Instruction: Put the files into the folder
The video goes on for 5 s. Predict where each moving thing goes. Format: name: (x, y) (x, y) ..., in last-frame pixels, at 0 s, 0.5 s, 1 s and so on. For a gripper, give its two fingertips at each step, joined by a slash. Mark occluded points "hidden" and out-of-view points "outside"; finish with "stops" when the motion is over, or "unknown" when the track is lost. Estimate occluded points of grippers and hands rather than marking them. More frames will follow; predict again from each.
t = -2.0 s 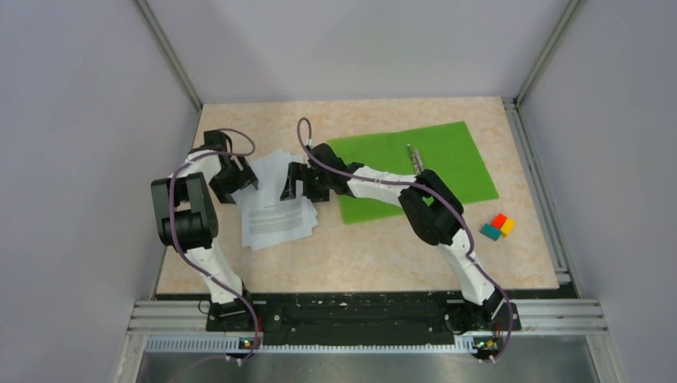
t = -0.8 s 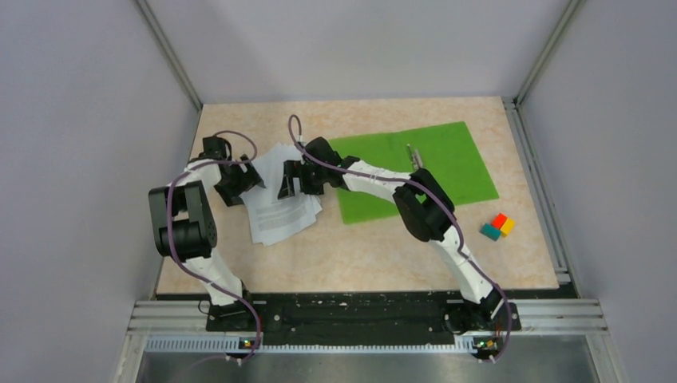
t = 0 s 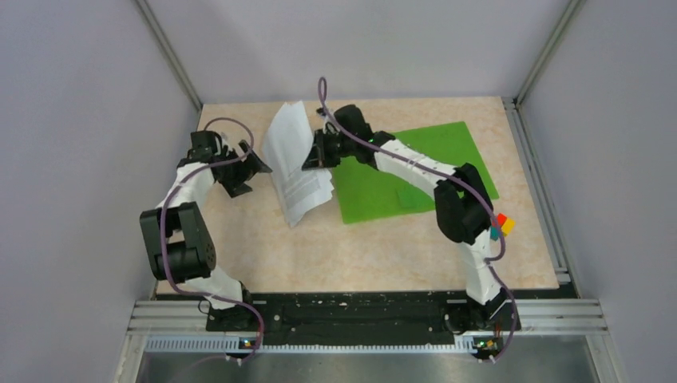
stack of white printed papers: (297, 163) (315, 126) (322, 102) (323, 98) (324, 96) (328, 97) (327, 97) (321, 99) (311, 104) (316, 123) (316, 120)
robot's left gripper: (252, 189)/(271, 171) (264, 141)/(274, 128) (282, 136)/(288, 133) (293, 123)/(291, 126) (290, 113)/(285, 120) (297, 106)/(291, 118) (296, 100)/(288, 113) (297, 104)/(294, 109) (298, 116)/(298, 116) (295, 143)/(295, 143) (298, 132)/(298, 132)
robot's right gripper: (303, 168)/(303, 168) (316, 133)/(316, 133) (329, 117)/(329, 117) (339, 123)/(339, 123) (346, 121)/(346, 121) (348, 112)/(348, 112) (351, 116)/(351, 115) (359, 126)/(359, 125) (367, 136)/(379, 115) (384, 140)/(383, 102) (383, 156)/(367, 118)

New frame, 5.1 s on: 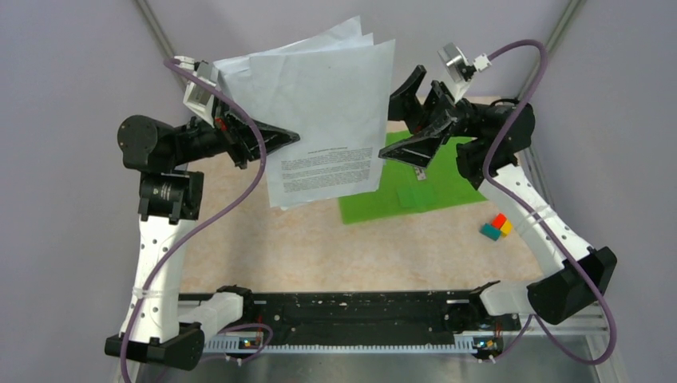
stack of white printed papers: (315, 119) (319, 121) (318, 124) (312, 134) (310, 156) (326, 167) (337, 155) (340, 154) (345, 160) stops
robot's left gripper: (298, 132)/(298, 132) (298, 136)/(298, 136) (299, 128)/(299, 128) (295, 134)/(295, 134) (298, 160)/(298, 160) (318, 167)/(318, 167) (328, 151)/(328, 151) (325, 158)/(329, 160) (327, 157)/(336, 163) (325, 154)/(336, 161) (323, 155)/(331, 160)
robot's right gripper: (378, 152)/(364, 116) (357, 147)/(349, 115) (357, 141)/(352, 120) (333, 133)/(333, 133) (320, 150)/(320, 149) (338, 163)/(338, 163) (353, 149)/(353, 149) (353, 153)/(355, 152) (358, 164)/(364, 159) (360, 169)/(368, 162) (351, 157)/(358, 151)

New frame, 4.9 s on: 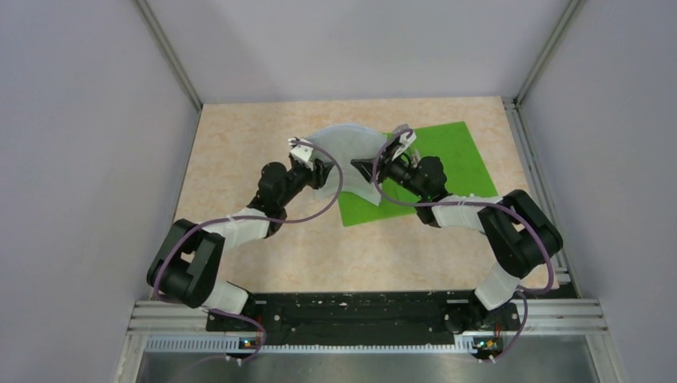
stack of white printed papers: (347, 162) (345, 161) (343, 162) (361, 157) (396, 141) (414, 139) (417, 132) (418, 129) (402, 140) (374, 162) (388, 200)
green folder with metal clip: (409, 172) (409, 172) (409, 172) (409, 172) (409, 172) (409, 171) (409, 171) (409, 171) (378, 179) (353, 207) (348, 211)
robot's left gripper: (323, 156)/(334, 162) (324, 155)/(330, 158) (326, 155)/(328, 156) (328, 151)/(328, 151) (324, 131)/(339, 132) (323, 181)/(339, 173) (335, 194)/(348, 184) (345, 192)/(350, 187) (309, 189)/(309, 189) (270, 212)/(273, 212) (256, 195)/(273, 191)
robot's right gripper: (352, 159)/(360, 152) (351, 160)/(357, 155) (350, 165)/(355, 161) (356, 158)/(356, 158) (391, 127)/(391, 127) (417, 137)/(417, 137) (420, 128)/(421, 128) (421, 127)/(421, 127) (407, 137)/(407, 137) (377, 147)/(378, 147) (408, 206)/(408, 206)

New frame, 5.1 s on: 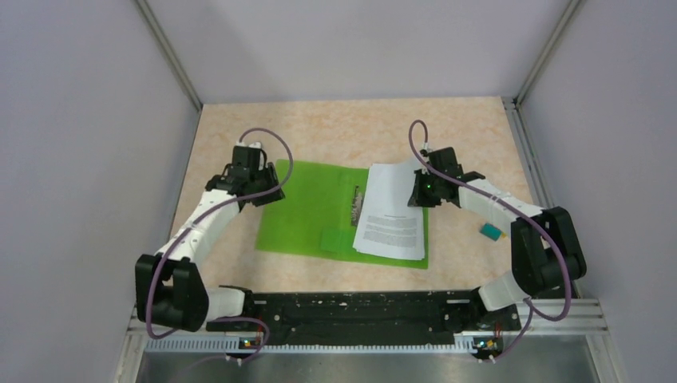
robot's left gripper: (274, 199)/(283, 196) (287, 218)/(293, 214) (291, 217)/(296, 213) (291, 217)/(296, 212) (291, 216)/(296, 212) (291, 217)/(297, 212) (281, 207)/(299, 196) (255, 207)/(279, 192) (262, 216)/(283, 199) (272, 233)/(292, 215) (272, 235)/(292, 216)
robot's right gripper: (409, 203)/(410, 203) (407, 202)/(407, 202) (401, 204)/(401, 204) (400, 207)/(409, 206) (405, 202)/(426, 203) (404, 197)/(424, 199) (412, 197)/(433, 201) (415, 209)/(437, 215) (414, 206)/(437, 213) (418, 209)/(442, 216) (418, 215)/(443, 222)

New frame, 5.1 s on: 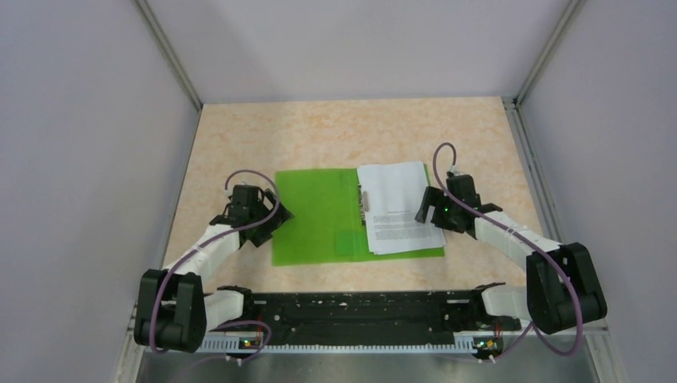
robot's left gripper: (272, 235)/(292, 216) (272, 234)/(292, 215) (273, 234)/(293, 216) (274, 235)/(294, 216) (274, 235)/(295, 217) (267, 228)/(290, 211) (279, 222)/(297, 213) (291, 233)/(294, 231) (295, 229)/(295, 229) stops
robot's right gripper: (417, 217)/(442, 223) (413, 220)/(439, 226) (413, 222)/(439, 227) (413, 223)/(438, 229) (411, 223)/(437, 229) (417, 221)/(444, 227) (386, 203)/(409, 203) (364, 196)/(376, 195) (366, 203)/(372, 201) (366, 204)/(368, 203) (367, 209)/(369, 208)

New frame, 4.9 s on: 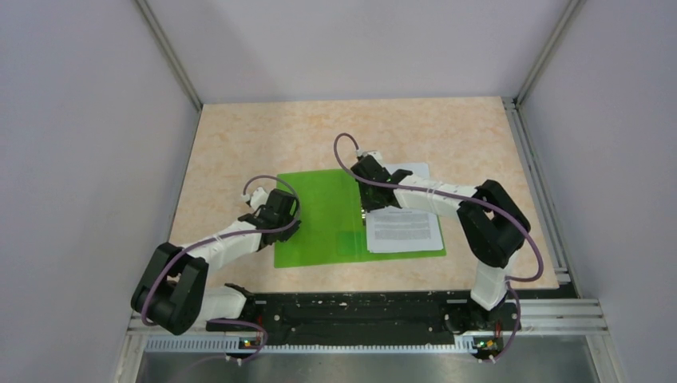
robot's left gripper: (296, 228)/(296, 228) (296, 227)/(296, 227) (296, 227)/(296, 227) (297, 228)/(297, 228) (285, 228)/(294, 221) (261, 236)/(284, 218) (279, 230)/(299, 214) (291, 244)/(308, 230) (288, 258)/(308, 245) (277, 225)/(304, 213) (288, 227)/(302, 220)
robot's right gripper: (367, 205)/(368, 205) (369, 214)/(370, 213) (367, 213)/(369, 213) (363, 201)/(368, 200) (349, 194)/(354, 192) (351, 197)/(358, 193) (353, 198)/(363, 194) (365, 200)/(374, 196) (365, 200)/(375, 196) (364, 197)/(372, 194) (358, 200)/(365, 196)

